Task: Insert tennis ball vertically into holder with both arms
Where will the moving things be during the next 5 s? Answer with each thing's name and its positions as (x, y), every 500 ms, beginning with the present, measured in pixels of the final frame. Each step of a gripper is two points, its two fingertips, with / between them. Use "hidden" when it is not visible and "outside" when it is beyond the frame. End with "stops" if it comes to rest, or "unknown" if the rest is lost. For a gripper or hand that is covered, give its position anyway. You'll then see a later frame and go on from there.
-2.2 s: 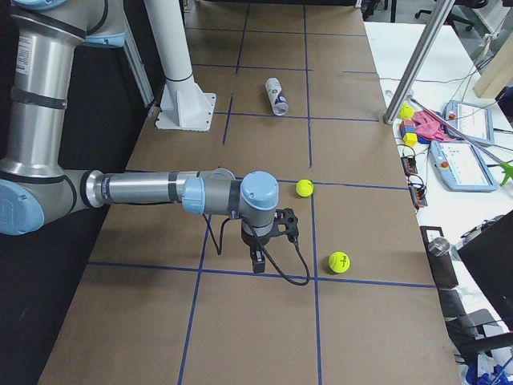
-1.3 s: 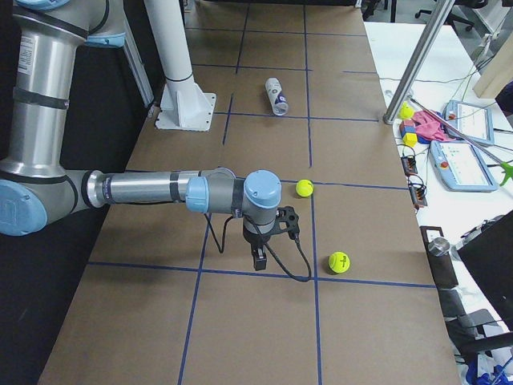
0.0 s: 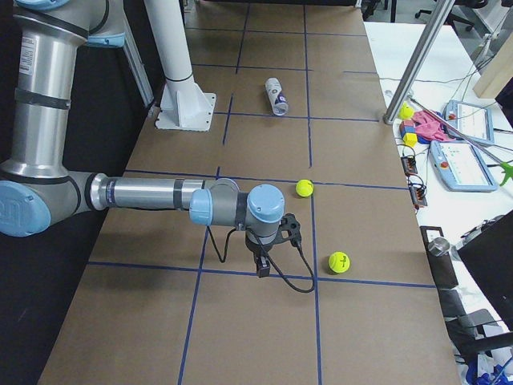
robot's left gripper: outside (291, 10)/(282, 11) (301, 30)/(288, 32) (295, 62)/(279, 65) (286, 84)/(269, 87) (294, 95)/(276, 98) (294, 97)/(277, 101) (286, 100)/(270, 104) stops
robot's right gripper: (254, 244)/(260, 271) (256, 237)/(264, 263) (256, 234)/(266, 260) (256, 233)/(265, 259) (254, 233)/(264, 259) (254, 233)/(263, 259) (253, 235)/(262, 261) (253, 235)/(261, 262) (253, 235)/(261, 262) (251, 237)/(259, 263) (249, 238)/(257, 265)

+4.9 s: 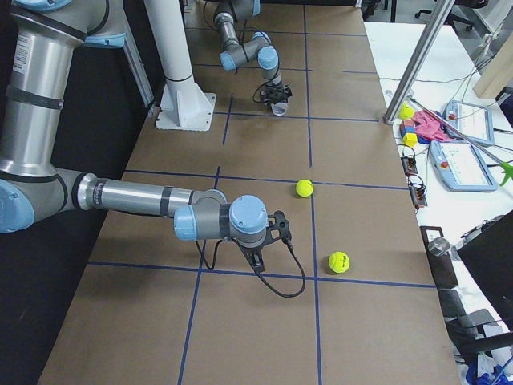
white tennis ball can: (277, 96) (277, 96) (277, 96) (277, 96) (277, 95) (277, 92) (276, 88) (276, 85) (275, 89) (274, 93) (273, 95)
robot's left gripper: (286, 103)/(269, 107) (288, 102)/(271, 107) (288, 103)/(271, 108) (287, 104)/(272, 108) (286, 105)/(274, 108) (286, 99)/(274, 102) (288, 87)/(275, 92) (285, 80)/(271, 84) (283, 81)/(270, 83) (284, 85)/(271, 88) (282, 86)/(269, 89)
robot's right gripper: (249, 238)/(257, 264) (248, 239)/(256, 266) (248, 240)/(256, 267) (248, 240)/(255, 267) (248, 240)/(255, 267) (249, 239)/(256, 266) (257, 229)/(265, 256) (268, 205)/(273, 231) (285, 182)/(287, 207) (292, 171)/(295, 192) (297, 164)/(301, 184)

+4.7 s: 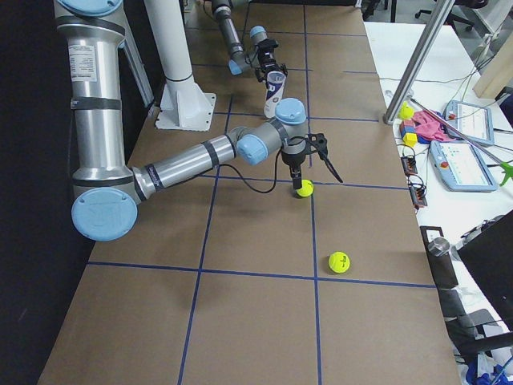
yellow tennis ball: (305, 188) (305, 188) (305, 188) (305, 188) (305, 188) (300, 150) (295, 111) (288, 78) (277, 66) hidden hidden
robot's right gripper: (294, 168)/(297, 188) (300, 163)/(304, 182) (307, 168)/(311, 185) (304, 178)/(309, 193) (303, 184)/(306, 196) (309, 170)/(312, 181) (306, 117)/(304, 129) (289, 69)/(285, 82) (278, 64)/(274, 76) (277, 67)/(274, 79) (275, 65)/(270, 82)

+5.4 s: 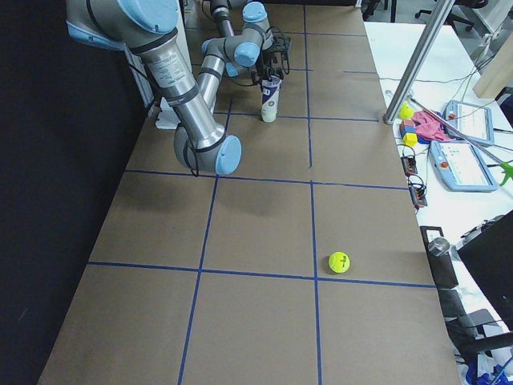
yellow tennis ball with logo: (339, 262) (339, 262) (339, 262) (339, 262) (339, 262) (339, 262) (339, 262) (329, 226) (312, 164) (298, 114) (288, 95)
robot's right gripper: (276, 65)/(271, 82) (290, 95)/(287, 111) (317, 164)/(320, 181) (336, 220)/(345, 241) (340, 242)/(350, 263) (338, 247)/(349, 269) (333, 252)/(343, 272) (338, 250)/(346, 265) (336, 180)/(340, 194) (290, 97)/(288, 110) (278, 68)/(275, 80)

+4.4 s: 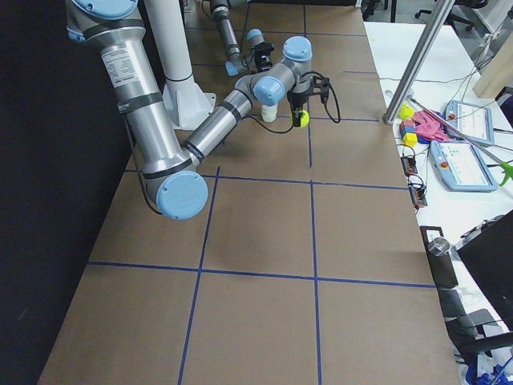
yellow tennis ball with logo: (300, 118) (291, 100) (281, 82) (275, 69) hidden hidden hidden hidden hidden hidden hidden
robot's left gripper: (281, 87)/(263, 90) (281, 87)/(263, 90) (281, 87)/(263, 90) (281, 87)/(263, 90) (280, 85)/(263, 88) (279, 81)/(261, 84) (276, 73)/(259, 76) (286, 63)/(269, 68) (309, 56)/(295, 63) (330, 49)/(321, 58) (337, 28)/(333, 37)
robot's right gripper: (298, 111)/(297, 125) (279, 71)/(276, 84) (277, 65)/(274, 77) (275, 65)/(272, 77) (275, 63)/(270, 80) (277, 62)/(272, 78) (287, 62)/(281, 80) (298, 76)/(291, 93) (309, 107)/(307, 124) (325, 144)/(329, 162) (336, 187)/(346, 209)

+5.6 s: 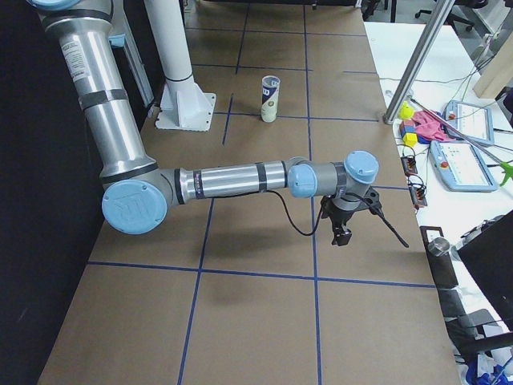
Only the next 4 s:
robot's left gripper: (319, 4)/(316, 11) outside/(305, 4) outside outside outside/(277, 1) outside outside/(279, 2) stops
robot's right gripper: (325, 219)/(335, 243) (316, 235)/(324, 261) (303, 248)/(309, 274) (299, 240)/(305, 267) (280, 243)/(285, 271) (270, 247)/(276, 275) (271, 246)/(277, 274) (275, 241)/(281, 268) (278, 236)/(285, 263)

